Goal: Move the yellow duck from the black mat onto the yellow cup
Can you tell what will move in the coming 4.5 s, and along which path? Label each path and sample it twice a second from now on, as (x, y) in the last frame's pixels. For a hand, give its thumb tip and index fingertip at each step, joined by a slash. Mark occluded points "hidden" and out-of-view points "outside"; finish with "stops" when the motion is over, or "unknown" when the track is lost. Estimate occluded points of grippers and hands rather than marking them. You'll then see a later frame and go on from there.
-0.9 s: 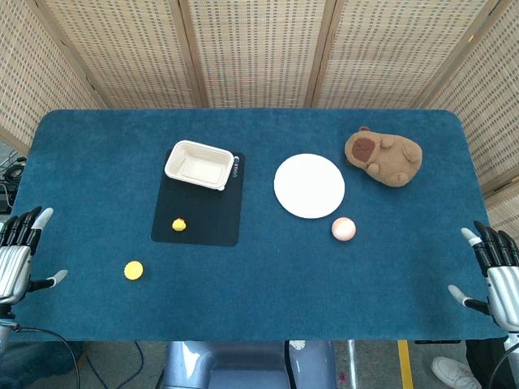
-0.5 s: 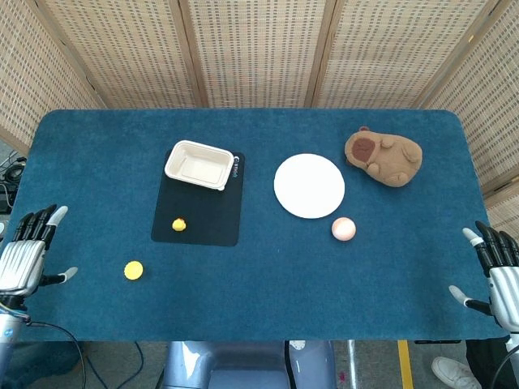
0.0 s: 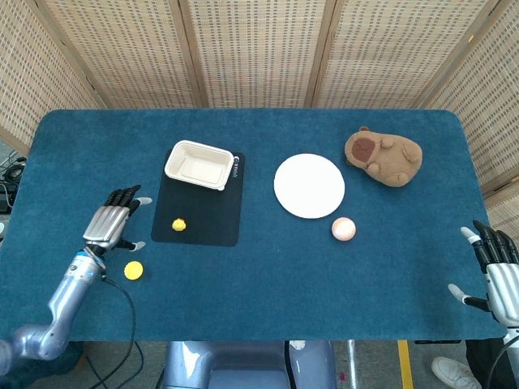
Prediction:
small yellow duck: (179, 224) (179, 224) (179, 224) (180, 226) (172, 220) (149, 246) (134, 265) (131, 269) stops
left robot hand: (144, 244)/(151, 200) (169, 232)/(174, 211) (175, 232)/(179, 217) (179, 232)/(182, 219) (171, 227)/(175, 214) (147, 253)/(153, 240) (134, 272)/(140, 259) (129, 276)/(135, 262) (125, 283)/(137, 232) (79, 265)/(63, 200)

